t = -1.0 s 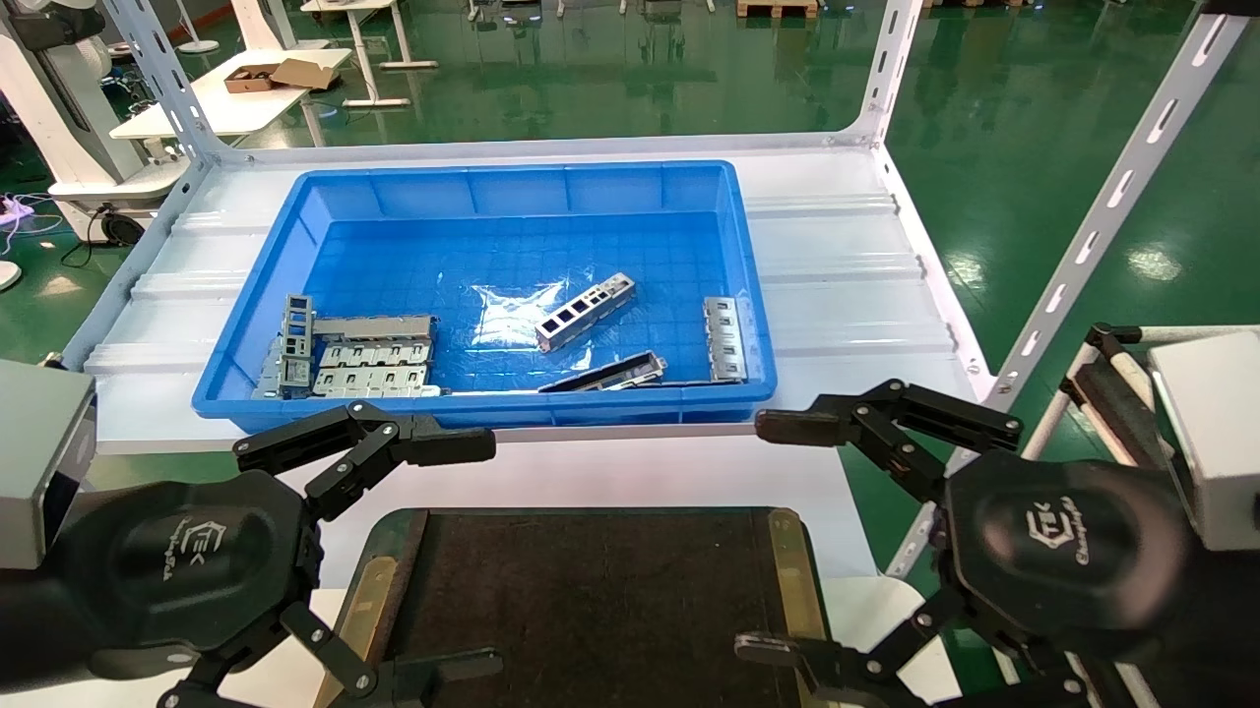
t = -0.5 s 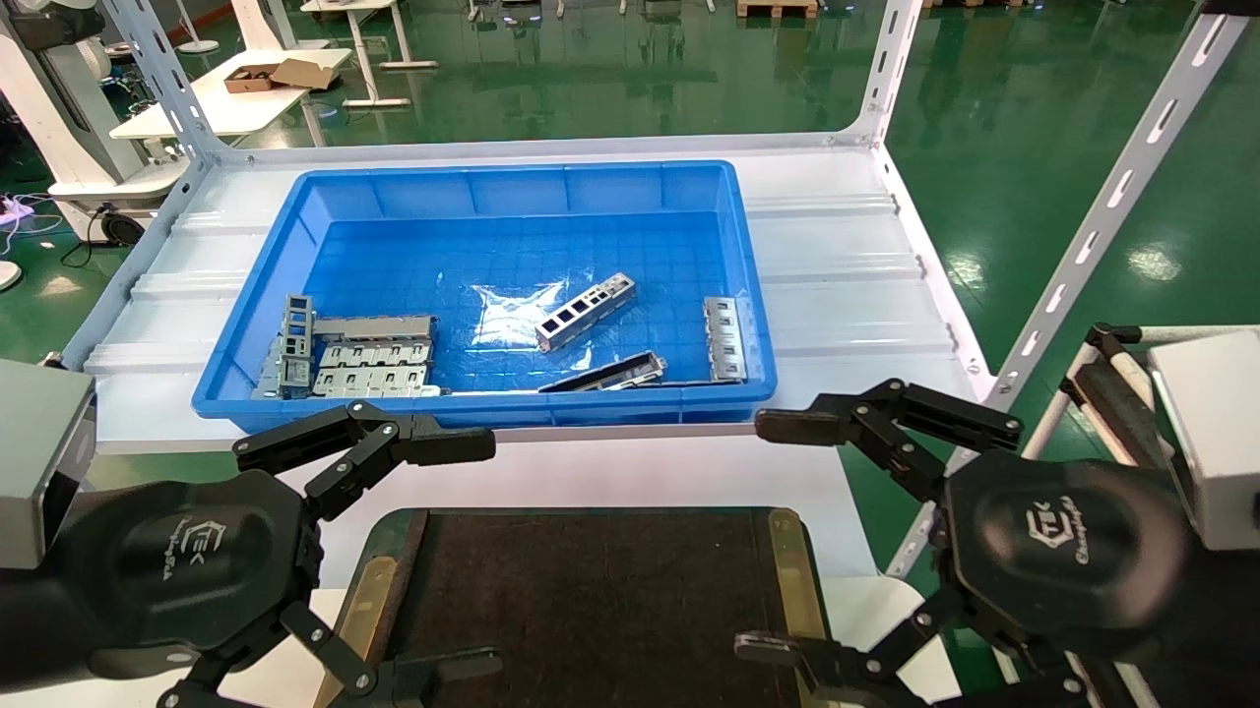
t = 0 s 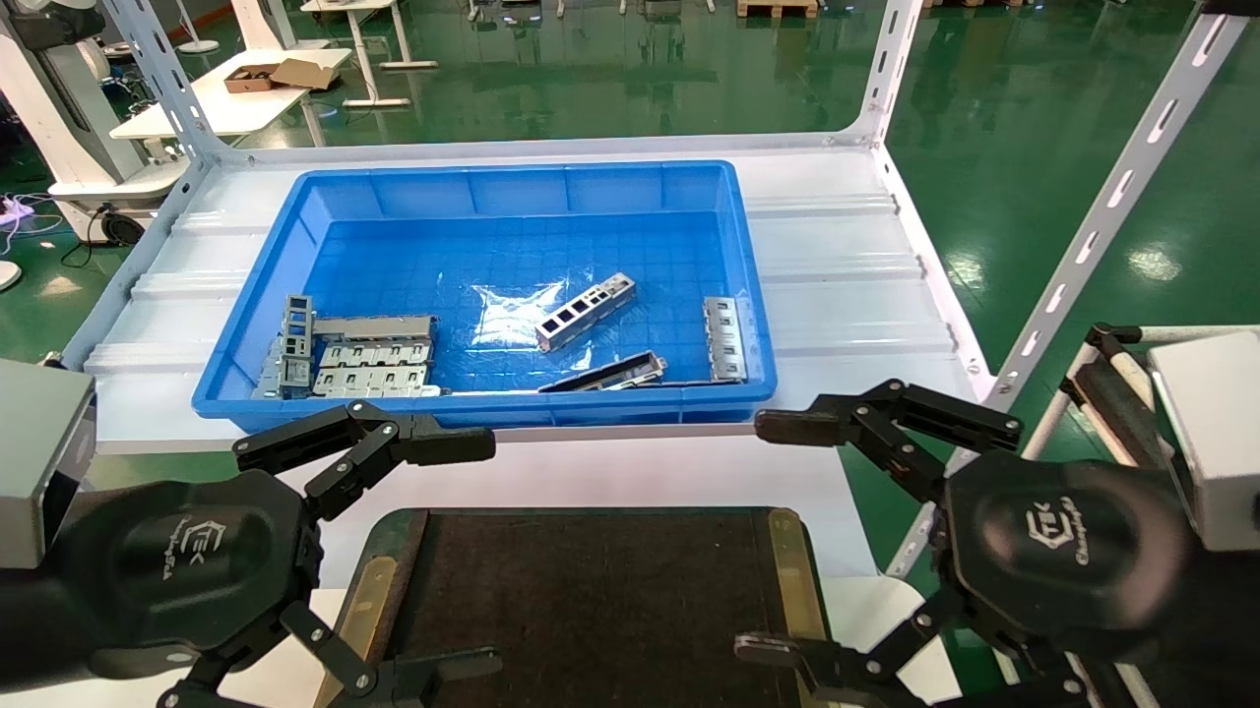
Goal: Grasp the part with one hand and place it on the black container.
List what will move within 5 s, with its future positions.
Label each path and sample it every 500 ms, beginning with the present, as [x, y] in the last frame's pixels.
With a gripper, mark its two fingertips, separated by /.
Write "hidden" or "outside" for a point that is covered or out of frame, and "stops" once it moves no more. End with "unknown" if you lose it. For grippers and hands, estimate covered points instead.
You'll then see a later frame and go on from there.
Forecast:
perforated silver metal part: [585, 313] [585, 313] [585, 313] [585, 313] [585, 313] [585, 313] [586, 313] [594, 316] [616, 323] [649, 335] [676, 408]
robot's left gripper: [480, 630]/[478, 459] [488, 620]/[483, 457] [551, 485]/[524, 372] [610, 329]/[564, 265] [625, 290]/[573, 246] [611, 308]/[558, 269] [603, 327]/[556, 294] [596, 330]/[567, 310] [598, 278]/[585, 270] [624, 251]/[613, 243] [657, 418]/[650, 405]
robot's right gripper: [819, 629]/[821, 456] [820, 629]/[821, 456] [820, 629]/[821, 456] [820, 629]/[821, 456] [820, 629]/[821, 456] [820, 629]/[821, 456] [812, 617]/[814, 463] [794, 583]/[797, 485] [785, 546]/[787, 515] [785, 535]/[785, 526] [785, 534]/[785, 526]

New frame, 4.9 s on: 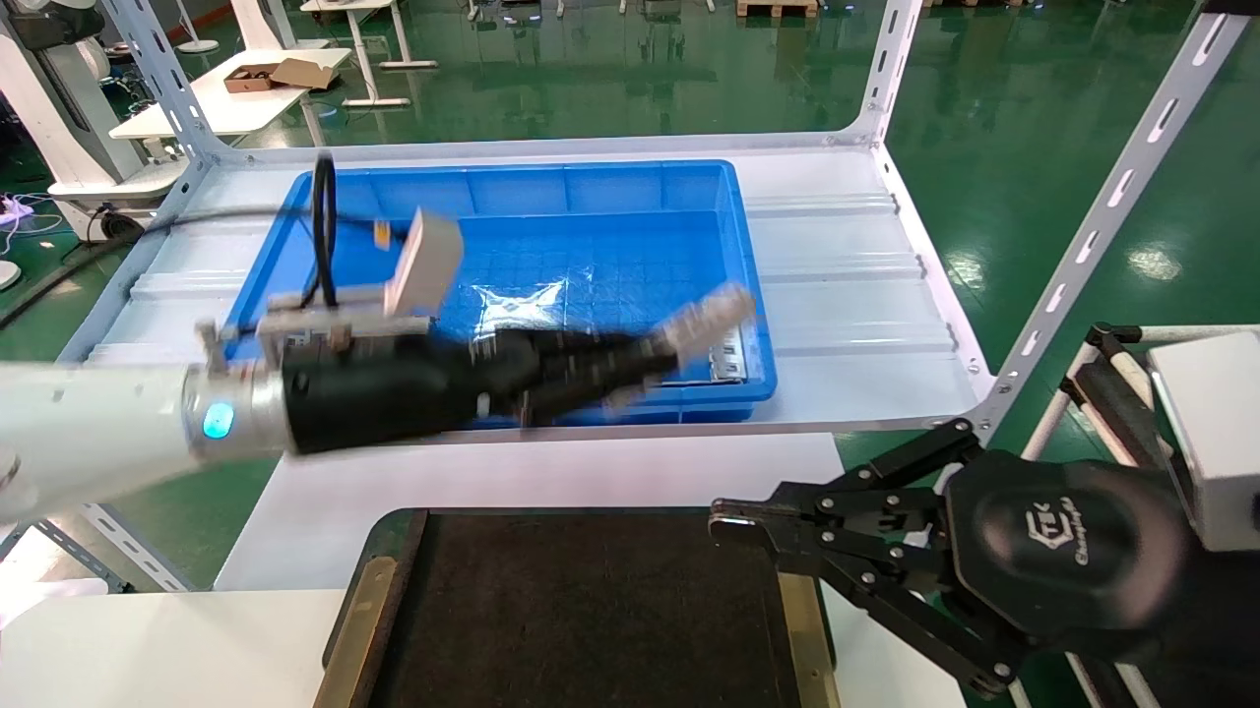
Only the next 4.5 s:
perforated silver metal part: [675, 344] [669, 600] [617, 600] [608, 586] [606, 581] [599, 585] [605, 594] stops
robot's left gripper: [654, 367]/[646, 355] [642, 613]/[635, 597] [616, 639]/[605, 632] [610, 603]/[598, 602] [607, 595]/[595, 596] [598, 597]/[586, 598] [604, 591]/[588, 593] [628, 575]/[595, 572] [644, 606]/[592, 576] [634, 686]/[589, 613]
robot's right gripper: [785, 534]/[785, 526] [785, 534]/[785, 526] [785, 534]/[785, 526] [785, 534]/[785, 526] [785, 534]/[785, 526] [785, 534]/[785, 526] [785, 542]/[786, 519] [791, 574]/[794, 492] [808, 612]/[811, 466] [819, 628]/[821, 456]

